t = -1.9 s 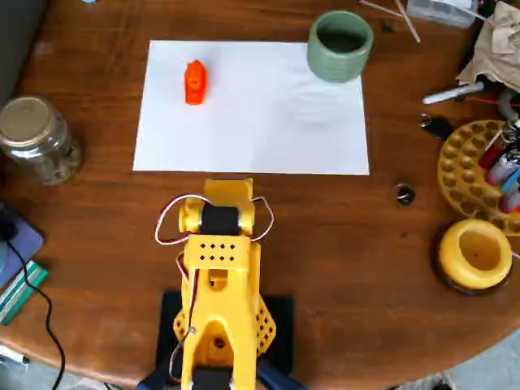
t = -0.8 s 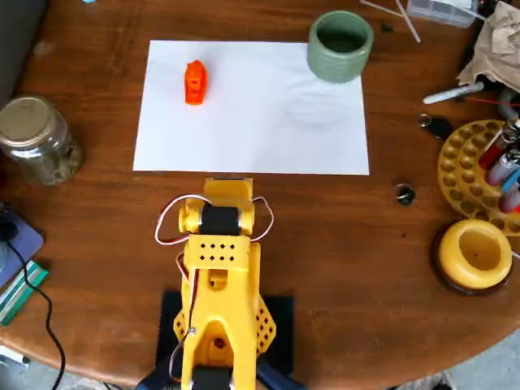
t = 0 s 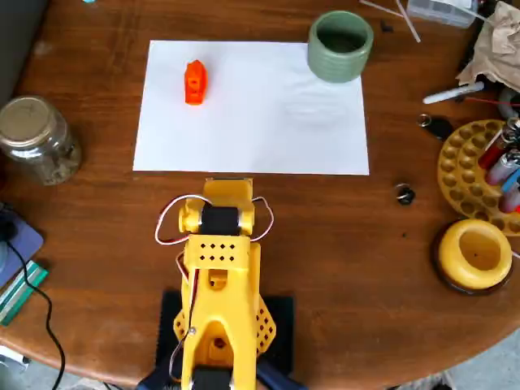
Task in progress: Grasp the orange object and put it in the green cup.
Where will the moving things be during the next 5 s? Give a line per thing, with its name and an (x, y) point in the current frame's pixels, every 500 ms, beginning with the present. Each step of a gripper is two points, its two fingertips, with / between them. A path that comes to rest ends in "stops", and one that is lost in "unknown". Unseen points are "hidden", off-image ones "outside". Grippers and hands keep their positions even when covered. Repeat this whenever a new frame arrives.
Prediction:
orange toy boat: (195, 82) (195, 82) (195, 82) (195, 82) (195, 82) (195, 82) (197, 79) (234, 43) (296, 12) (331, 11) (340, 13)
gripper: (235, 201)/(235, 201) (229, 148)/(230, 148) (200, 116)/(200, 116) (183, 95)/(184, 95) (180, 78)/(206, 73) (178, 66)/(204, 62) (189, 69)/(195, 68) (223, 29)/(229, 29) outside outside outside

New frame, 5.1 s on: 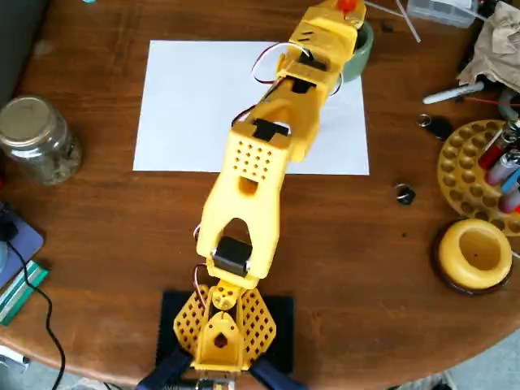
orange toy boat: (341, 13) (343, 30) (344, 47) stops
gripper: outside outside (281, 46)/(281, 46) (232, 159)/(232, 159) (231, 199)/(231, 199) stops

